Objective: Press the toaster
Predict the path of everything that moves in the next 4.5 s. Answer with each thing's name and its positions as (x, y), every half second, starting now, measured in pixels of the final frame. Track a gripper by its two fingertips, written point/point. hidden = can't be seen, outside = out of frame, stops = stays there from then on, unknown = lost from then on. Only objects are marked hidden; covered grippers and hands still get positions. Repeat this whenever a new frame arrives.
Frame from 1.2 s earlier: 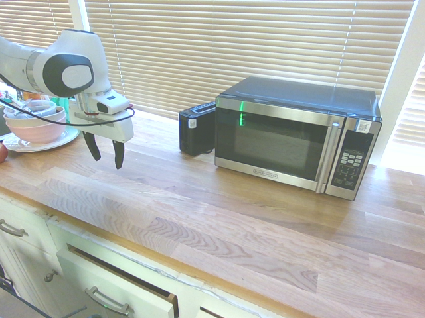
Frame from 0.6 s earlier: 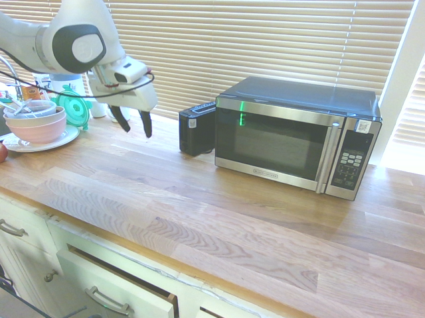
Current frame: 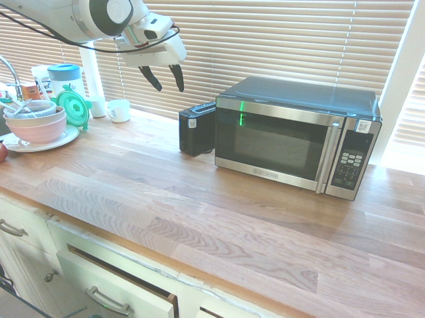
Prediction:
gripper: (182, 87)/(161, 87) (189, 88)/(169, 87) (190, 93)/(171, 93) (189, 98)/(176, 97) (187, 104)/(180, 104) (182, 113)/(182, 113) (186, 120)/(186, 120) (189, 123)/(189, 123) (189, 128)/(189, 128) (189, 127)/(189, 127)

